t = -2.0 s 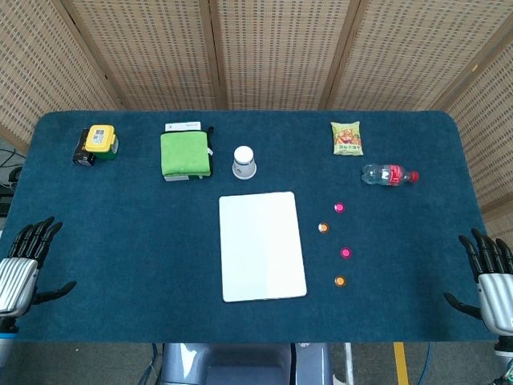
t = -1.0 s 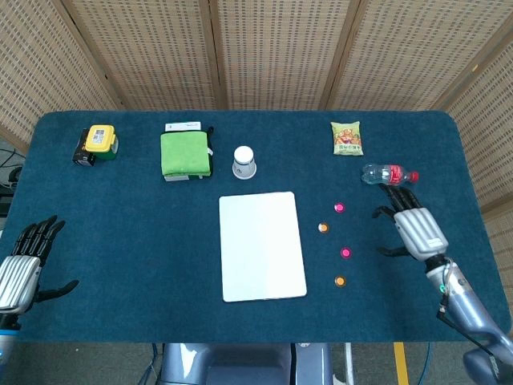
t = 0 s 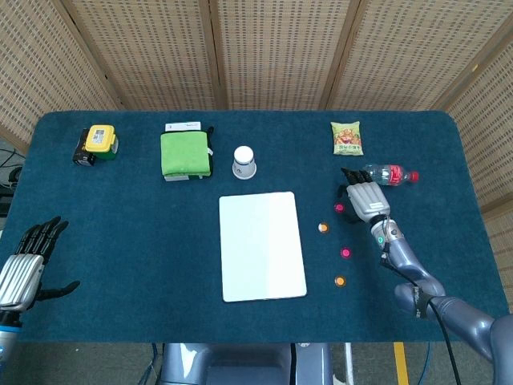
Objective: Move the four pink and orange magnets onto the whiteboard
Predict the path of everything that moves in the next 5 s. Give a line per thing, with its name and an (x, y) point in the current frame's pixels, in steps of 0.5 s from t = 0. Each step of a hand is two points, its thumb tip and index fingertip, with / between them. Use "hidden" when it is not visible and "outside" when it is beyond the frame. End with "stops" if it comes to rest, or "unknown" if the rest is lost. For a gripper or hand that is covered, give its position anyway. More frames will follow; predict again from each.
pink round magnet: (339, 208) (339, 208) (339, 208) (340, 207) (328, 207) (297, 209) (273, 216) (263, 229) stops
right robot hand: (345, 216)/(339, 197) (342, 214)/(337, 198) (341, 213)/(337, 201) (341, 212)/(337, 202) (330, 213)/(326, 202) (298, 215)/(294, 204) (274, 223)/(270, 209) (267, 237)/(261, 217) (322, 231)/(319, 206) (330, 237)/(328, 218) (327, 235)/(324, 220)

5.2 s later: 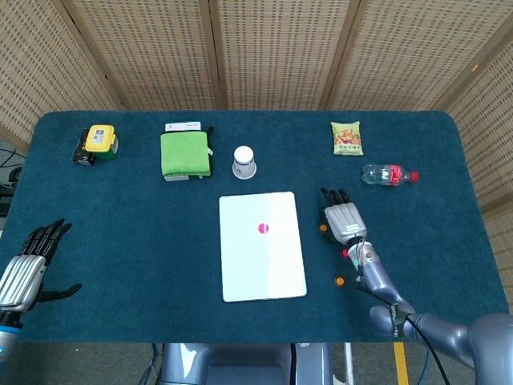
orange round magnet: (323, 228) (323, 228) (323, 228) (316, 228) (289, 225) (283, 227) stops
right robot hand: (326, 234)/(322, 221) (325, 234)/(322, 223) (324, 233)/(322, 223) (317, 233)/(315, 223) (288, 232)/(285, 219) (285, 233)/(280, 216) (305, 237)/(298, 214) (342, 253)/(337, 236) (347, 258)/(343, 245) stops

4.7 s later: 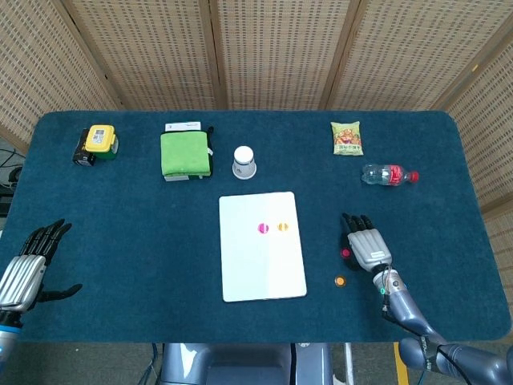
pink round magnet: (345, 253) (343, 253) (305, 239) (271, 241) (265, 240) stops
right robot hand: (347, 258)/(344, 248) (345, 259)/(342, 249) (306, 246)/(302, 233) (272, 248)/(268, 235) (267, 248)/(262, 233) (268, 249)/(260, 227) (329, 249)/(321, 223) (346, 283)/(341, 264) (343, 287)/(338, 273) (341, 287)/(338, 276) (342, 288)/(339, 277)

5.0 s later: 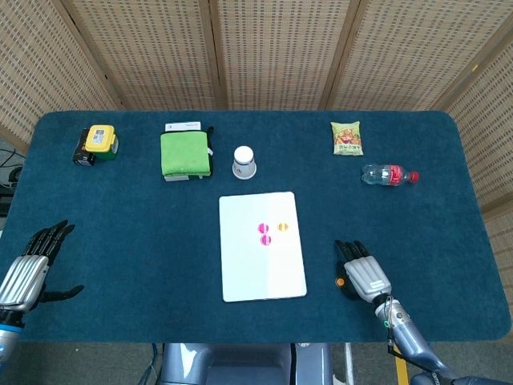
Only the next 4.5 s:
orange round magnet: (340, 282) (330, 271) (312, 253) (282, 243) (279, 240) (282, 238) stops
right robot hand: (342, 288)/(339, 277) (333, 277)/(330, 266) (313, 259)/(311, 247) (284, 249)/(282, 237) (281, 246)/(279, 233) (283, 245)/(281, 232) (285, 245)/(282, 232) (285, 245)/(282, 232) (292, 242)/(286, 224) (320, 233)/(309, 198)

